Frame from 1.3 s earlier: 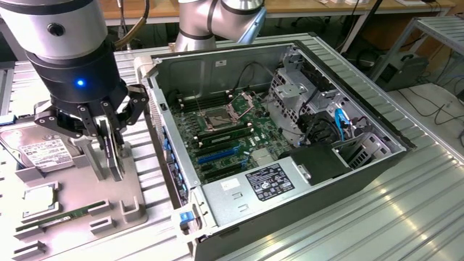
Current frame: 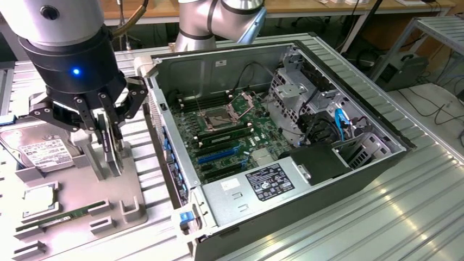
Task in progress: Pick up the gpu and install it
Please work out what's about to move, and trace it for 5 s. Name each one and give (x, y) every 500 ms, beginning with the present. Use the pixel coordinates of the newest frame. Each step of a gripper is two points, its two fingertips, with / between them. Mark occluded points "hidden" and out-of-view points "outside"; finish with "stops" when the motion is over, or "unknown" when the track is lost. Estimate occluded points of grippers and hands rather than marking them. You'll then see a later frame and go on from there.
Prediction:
graphics card: (109, 142) (107, 137) (106, 132) (104, 127) (103, 121) (101, 115) (99, 109) (97, 103) (95, 97) (98, 97) (109, 95)
gripper: (117, 134)/(104, 138) (116, 131)/(103, 134) (114, 125)/(101, 129) (112, 120)/(98, 123) (111, 115)/(96, 118) (109, 111)/(95, 114) (107, 105)/(92, 108) (105, 99)/(90, 102) (104, 97)/(89, 100) (105, 97)/(89, 100) (118, 94)/(103, 97)

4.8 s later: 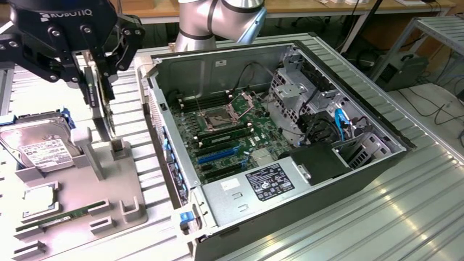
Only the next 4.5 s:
graphics card: (100, 96) (123, 93) (146, 90) (167, 86) (192, 83) (208, 81) (221, 79) (235, 78) (249, 76) (260, 75)
gripper: (111, 95)/(95, 99) (129, 92)/(114, 95) (152, 88)/(138, 91) (169, 85)/(156, 88) (189, 82)/(176, 84) (208, 78)/(196, 81) (221, 76)/(210, 78) (237, 73)/(226, 75) (251, 71)/(241, 73) (262, 69)/(252, 71)

